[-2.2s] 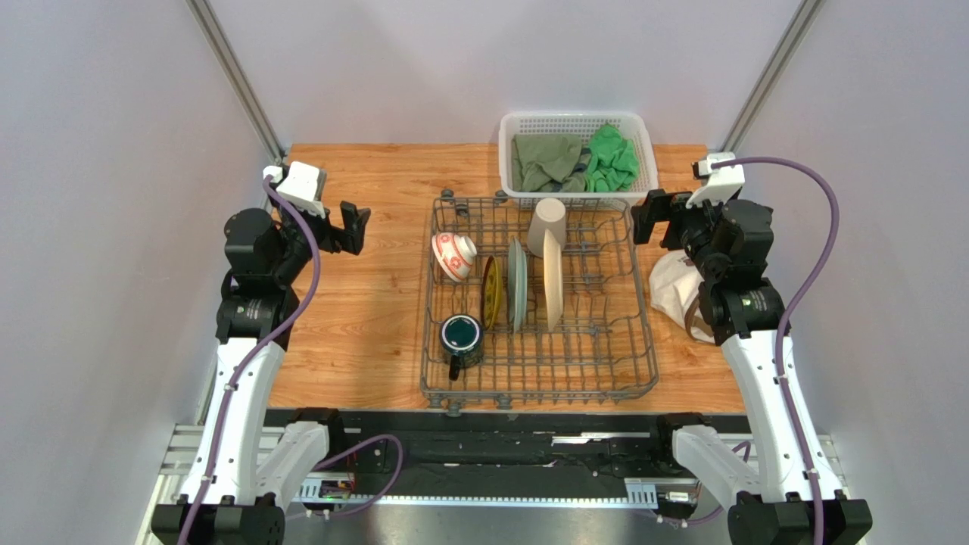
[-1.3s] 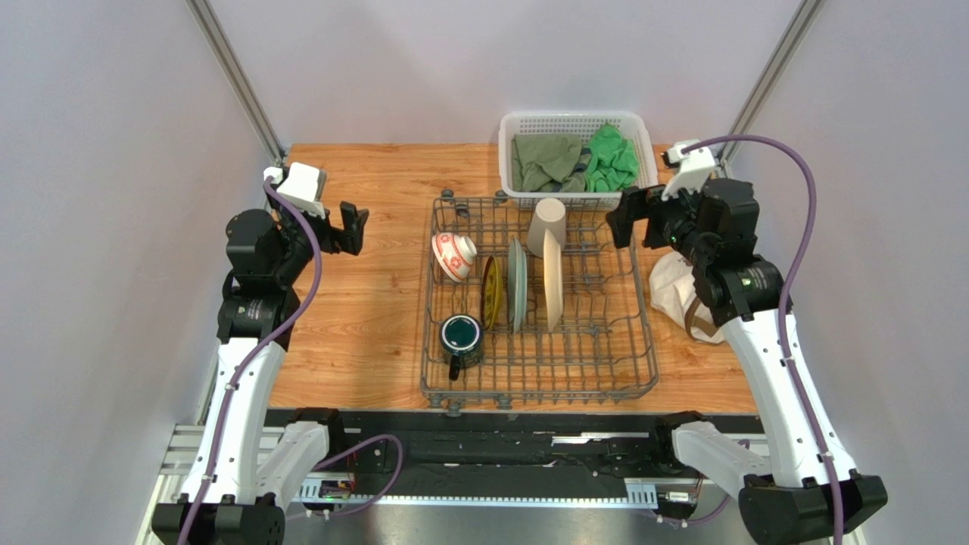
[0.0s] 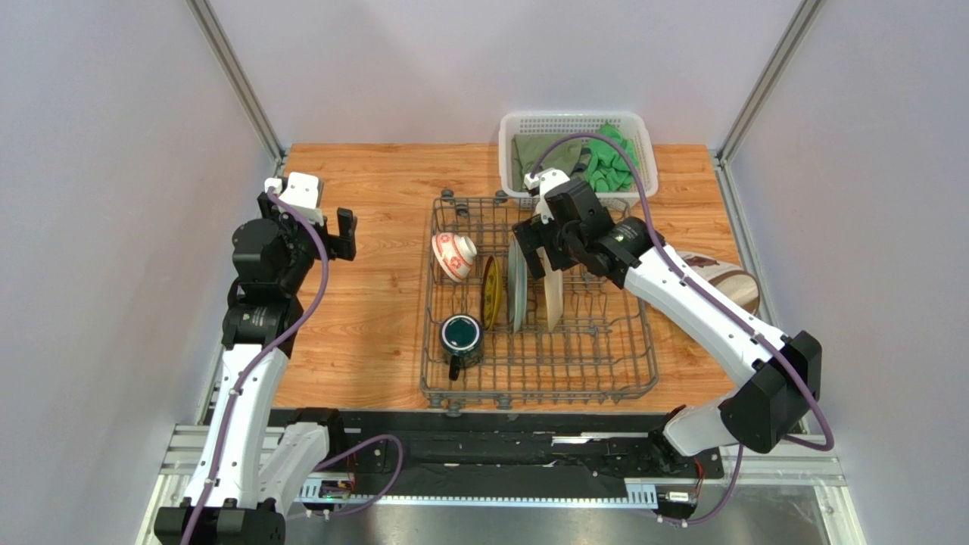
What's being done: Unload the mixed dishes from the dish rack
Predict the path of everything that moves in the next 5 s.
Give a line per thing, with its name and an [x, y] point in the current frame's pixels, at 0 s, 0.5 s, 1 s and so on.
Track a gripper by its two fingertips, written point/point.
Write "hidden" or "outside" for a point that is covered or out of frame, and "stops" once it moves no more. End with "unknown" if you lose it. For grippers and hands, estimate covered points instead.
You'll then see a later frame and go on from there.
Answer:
cream plate with bird pattern: [553, 282] [553, 282] [553, 282] [555, 281] [556, 280] [561, 280] [566, 274] [566, 274] [559, 275] [546, 267] [540, 260]
pale green plate with flower: [518, 286] [518, 286] [518, 286] [518, 286] [518, 287] [522, 296] [513, 300] [507, 299] [488, 307] stops
dark green mug: [462, 341] [462, 341] [462, 341] [463, 342] [466, 345] [474, 356] stops
robot's left gripper: [306, 207]/[353, 217] [307, 209]/[354, 219] [308, 211]/[355, 220] [308, 210]/[355, 220] [307, 210]/[354, 220] [307, 210]/[354, 220] [307, 210]/[354, 220] [306, 208]/[354, 218] [305, 209]/[352, 218] [319, 209]/[364, 222] [370, 201]/[403, 230]
robot's right gripper: [532, 263]/[572, 243] [534, 263]/[571, 245] [538, 270]/[570, 255] [539, 272]/[561, 262] [542, 270]/[561, 262] [545, 264]/[562, 257] [575, 241]/[576, 241] [575, 241]/[576, 241] [572, 240]/[573, 239] [560, 232]/[560, 232] [557, 221]/[557, 220]

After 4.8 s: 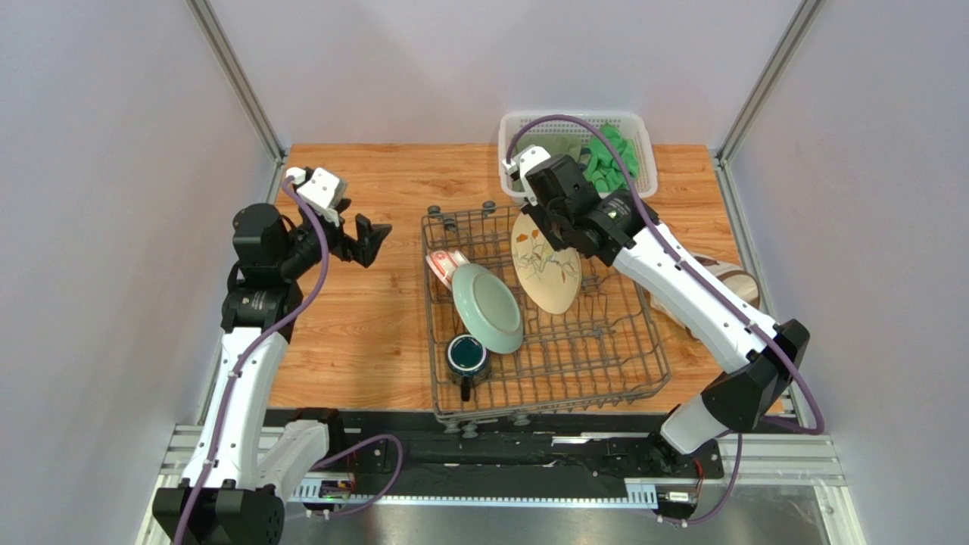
cream plate with bird pattern: [545, 262] [530, 257] [517, 262] [504, 274] [505, 278] [508, 280] [506, 279] [442, 207] [368, 175] [361, 203] [363, 212]
robot's left gripper: [351, 202]/[389, 225] [412, 204]/[436, 240] [443, 213]/[460, 252] [459, 217]/[472, 256] [474, 245]/[476, 259] [477, 257]/[477, 257] [472, 255]/[472, 255] [406, 202]/[406, 202] [332, 191]/[332, 191] [336, 220]/[336, 220] [342, 229]/[342, 229]
robot's right gripper: [559, 226]/[560, 226] [545, 218]/[546, 217] [529, 226]/[529, 225] [515, 238]/[515, 237] [520, 241]/[521, 240] [522, 244]/[523, 243] [516, 236]/[537, 207] [541, 214]/[569, 186] [566, 203]/[599, 180] [566, 217]/[599, 195] [565, 223]/[596, 201]

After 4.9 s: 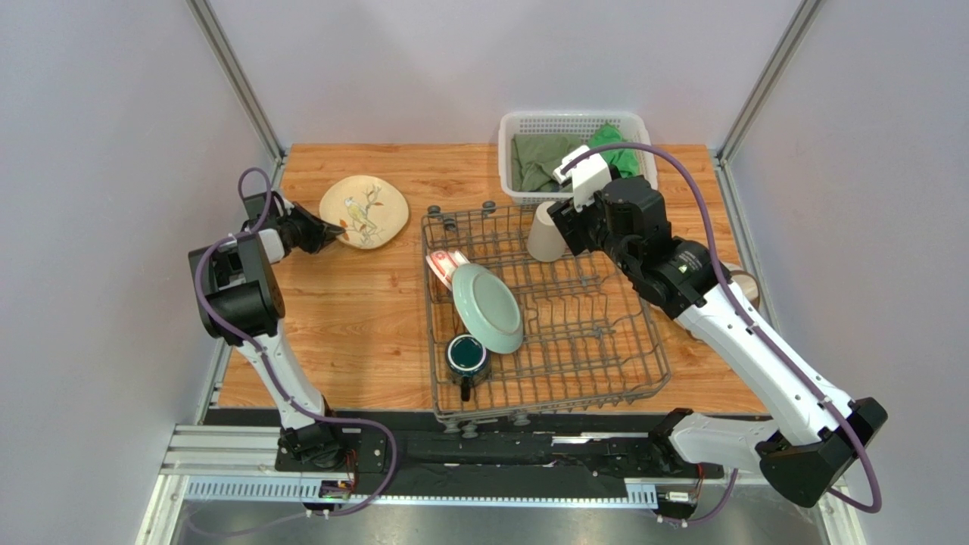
pale green plate with flower: [488, 307] [488, 307] [488, 307] [488, 307] [488, 307] [488, 307] [488, 307] [489, 306] [493, 299] [502, 292] [507, 289]
robot's left gripper: [342, 229]/[342, 229] [342, 230]/[343, 227] [338, 235]/[342, 229] [334, 243]/[342, 232] [326, 243]/[342, 225] stops
robot's right gripper: [567, 221]/[599, 199] [544, 245]/[571, 223] [514, 299]/[533, 271] [505, 337]/[520, 306] [487, 338]/[503, 309] [473, 343]/[488, 314] [470, 342]/[485, 314] [471, 334]/[485, 308] [472, 323]/[488, 298] [482, 306]/[499, 283] [488, 305]/[506, 282]

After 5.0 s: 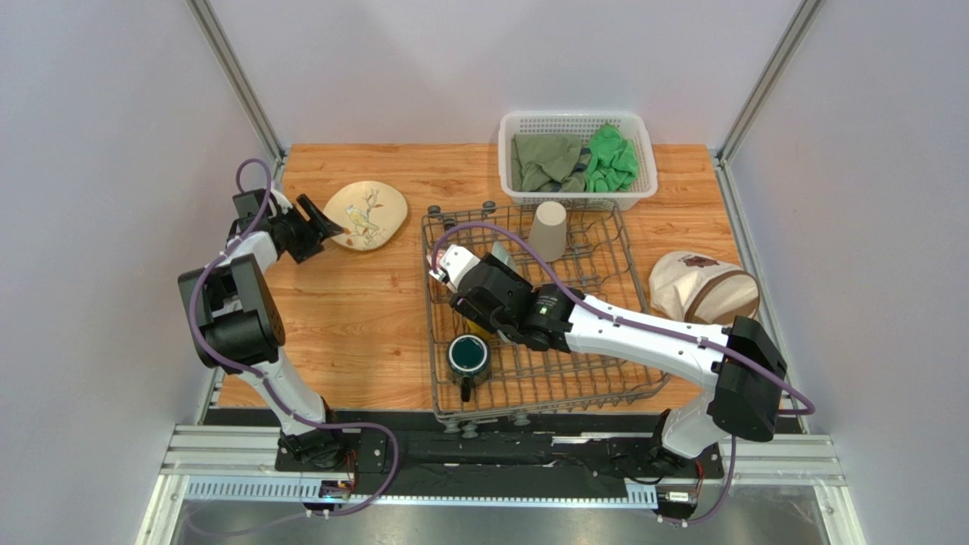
pale green plate with flower: [507, 289] [512, 290] [515, 291] [516, 291] [516, 288] [516, 281] [516, 275] [512, 270] [518, 254] [517, 244] [507, 245]
robot's left gripper: [323, 246]/[342, 229] [323, 246]/[342, 229] [324, 246]/[342, 229] [325, 245]/[343, 228] [325, 245]/[343, 228] [325, 245]/[343, 228] [325, 246]/[343, 229] [325, 246]/[343, 229] [325, 245]/[343, 229] [325, 229]/[342, 216] [373, 193]/[389, 204]
robot's right gripper: [488, 305]/[506, 282] [502, 300]/[521, 278] [511, 304]/[530, 283] [510, 301]/[528, 282] [507, 296]/[522, 281] [509, 292]/[522, 279] [513, 280]/[520, 273] [513, 267]/[516, 264] [514, 255]/[517, 252] [528, 233]/[531, 230] [524, 231]/[528, 227]

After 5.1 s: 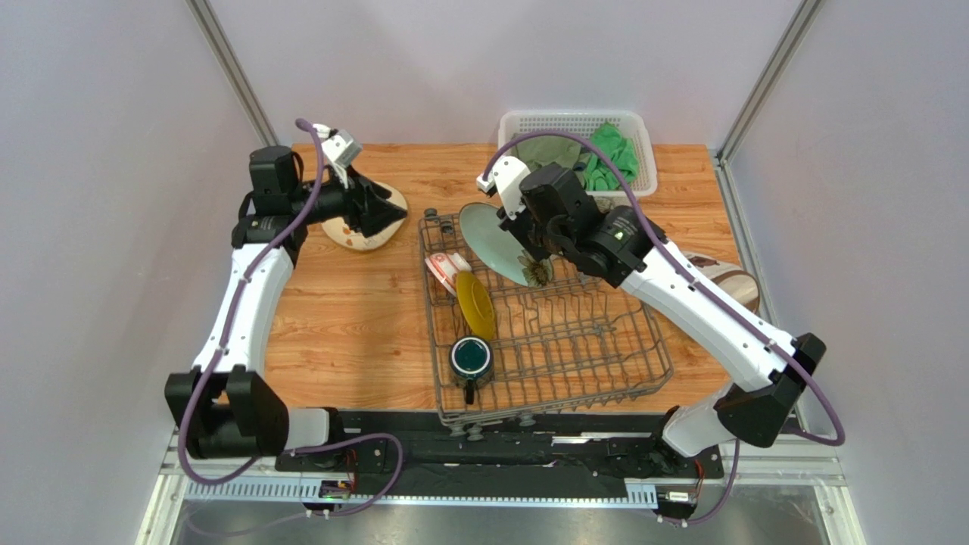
pale green plate with flower: [506, 245] [492, 281] [489, 285] [492, 289] [486, 292] [447, 228] [378, 189] [360, 201] [359, 211] stops
robot's left gripper: [389, 194]/[405, 211] [435, 226]/[444, 255] [461, 252]/[463, 273] [465, 270]/[465, 270] [460, 274]/[460, 274] [414, 220]/[414, 220] [346, 194]/[346, 194] [334, 214]/[334, 214] [336, 224]/[336, 224] stops
robot's right gripper: [524, 232]/[528, 229] [512, 265]/[515, 260] [510, 267]/[513, 263] [512, 271]/[515, 266] [510, 258]/[524, 235] [524, 247]/[547, 222] [537, 244]/[564, 220] [538, 247]/[565, 224] [539, 249]/[565, 228] [540, 253]/[566, 231] [540, 257]/[565, 235]

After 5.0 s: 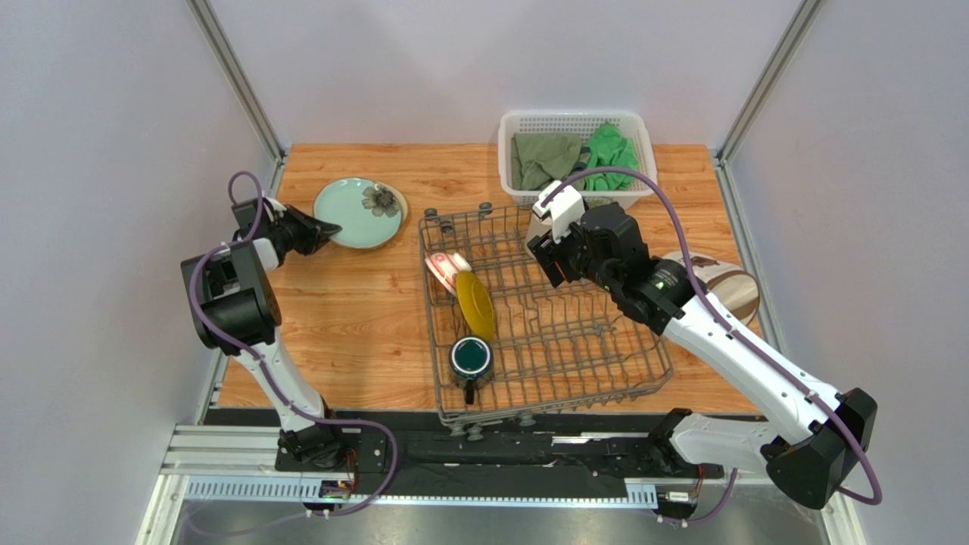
robot's left gripper: [338, 229]/[338, 228] [337, 230]/[340, 224] [334, 235]/[340, 224] [331, 238]/[338, 227] [331, 240]/[339, 228] [332, 240]/[340, 228] [336, 243]/[346, 232] [332, 241]/[343, 230] [325, 239]/[339, 229] [369, 239]/[384, 236] [418, 261]/[431, 259]
robot's right gripper: [540, 257]/[565, 235] [539, 259]/[564, 237] [539, 260]/[563, 239] [538, 262]/[562, 240] [537, 263]/[562, 241] [537, 266]/[561, 245] [538, 270]/[561, 248] [537, 272]/[560, 250] [541, 270]/[564, 248] [544, 281]/[566, 259] [568, 275]/[591, 258]

